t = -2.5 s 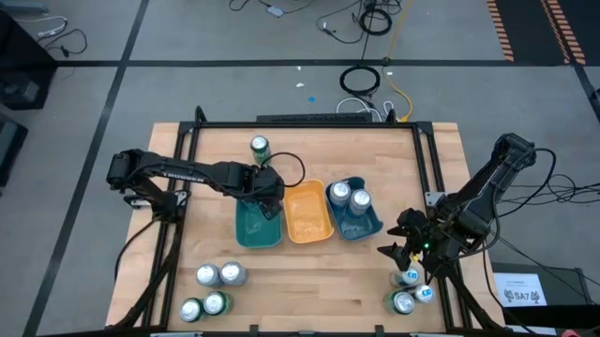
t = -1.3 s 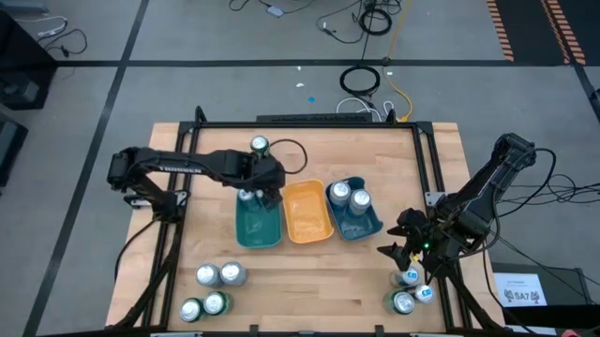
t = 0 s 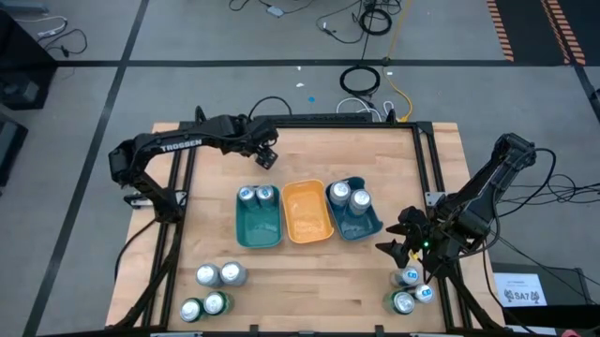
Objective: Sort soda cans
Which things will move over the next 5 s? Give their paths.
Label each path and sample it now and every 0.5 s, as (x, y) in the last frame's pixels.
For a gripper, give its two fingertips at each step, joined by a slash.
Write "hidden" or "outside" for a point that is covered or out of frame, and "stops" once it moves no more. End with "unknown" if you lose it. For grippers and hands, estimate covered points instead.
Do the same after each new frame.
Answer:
robot's left gripper: (248, 142)/(263, 153) (249, 138)/(264, 149) (250, 129)/(267, 137) (250, 134)/(266, 139) (253, 134)/(269, 139) (252, 134)/(268, 139) (250, 133)/(266, 138) (250, 134)/(266, 140) (255, 125)/(269, 134) stops

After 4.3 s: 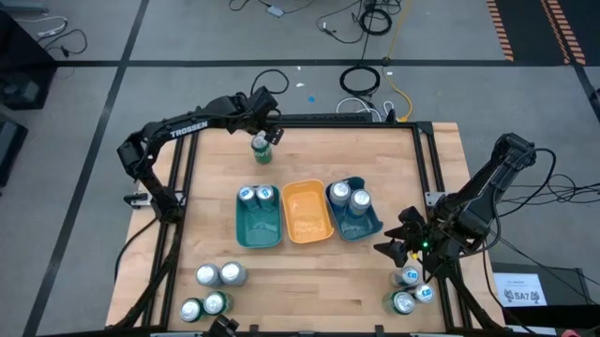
robot's left gripper: (257, 122)/(272, 131) (257, 123)/(272, 132) (261, 130)/(276, 138) (255, 135)/(270, 143) (252, 137)/(267, 145) (257, 130)/(272, 138) (261, 132)/(276, 140) (263, 130)/(278, 138) stops

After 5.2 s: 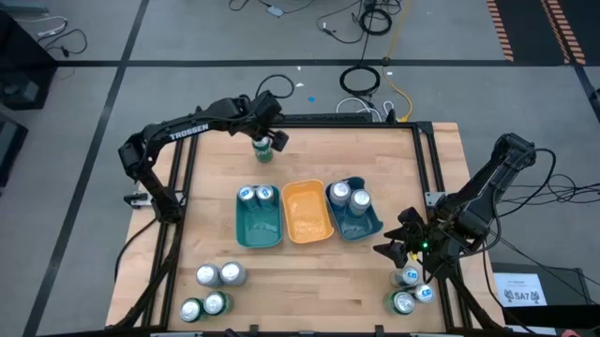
green soda can: (262, 148) (262, 148) (262, 148) (264, 147) (265, 146) (267, 144) (285, 163) (295, 180) hidden hidden hidden
robot's left gripper: (262, 131)/(280, 141) (252, 137)/(270, 148) (249, 133)/(268, 143) (252, 132)/(271, 141) (252, 142)/(270, 152) (254, 141)/(269, 149) (271, 147)/(284, 158) (287, 179)/(300, 192) (292, 186)/(305, 200) stops

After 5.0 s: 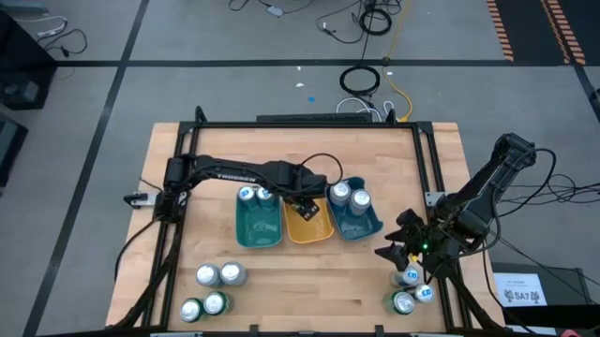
robot's left gripper: (290, 190)/(303, 204) (290, 188)/(304, 202) (288, 187)/(304, 202) (283, 174)/(301, 187) (275, 170)/(285, 191) (273, 203)/(275, 229) (232, 204)/(234, 227) (228, 207)/(228, 231) stops
robot's right gripper: (375, 251)/(385, 238) (375, 252)/(385, 239) (375, 252)/(385, 239) (376, 254)/(385, 240) (375, 251)/(384, 238) (363, 238)/(373, 227) (323, 243)/(334, 225) (341, 250)/(363, 239) (370, 275)/(394, 269) (392, 267)/(416, 261) (397, 275)/(420, 269)

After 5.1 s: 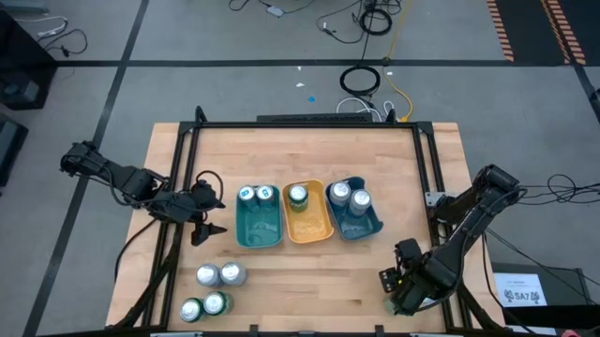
slim silver can with blue-marked lid: hidden hidden hidden (356, 252) (310, 247) (297, 252) hidden hidden hidden hidden (325, 262)
robot's right gripper: (396, 277)/(419, 271) (398, 283)/(414, 279) (394, 277)/(410, 274) (361, 256)/(375, 252) (308, 250)/(322, 241) (303, 262)/(315, 252) (320, 273)/(334, 265) (323, 268)/(337, 260) (321, 265)/(337, 256) (322, 262)/(339, 253) (323, 259)/(339, 249)

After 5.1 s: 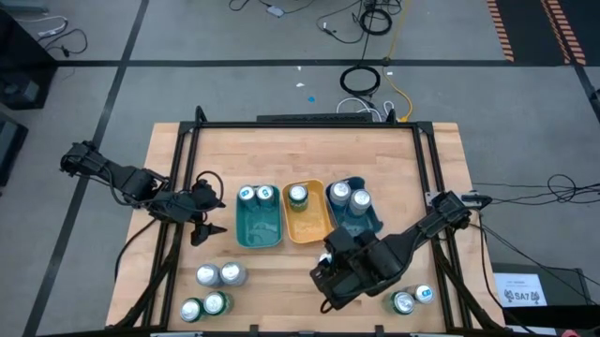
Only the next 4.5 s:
robot's right gripper: (322, 260)/(339, 249) (322, 261)/(343, 244) (323, 265)/(348, 251) (358, 269)/(385, 260) (403, 278)/(432, 274) (418, 288)/(444, 277) (426, 291)/(430, 261) (426, 308)/(417, 277) (423, 308)/(416, 280) (425, 300)/(421, 283)

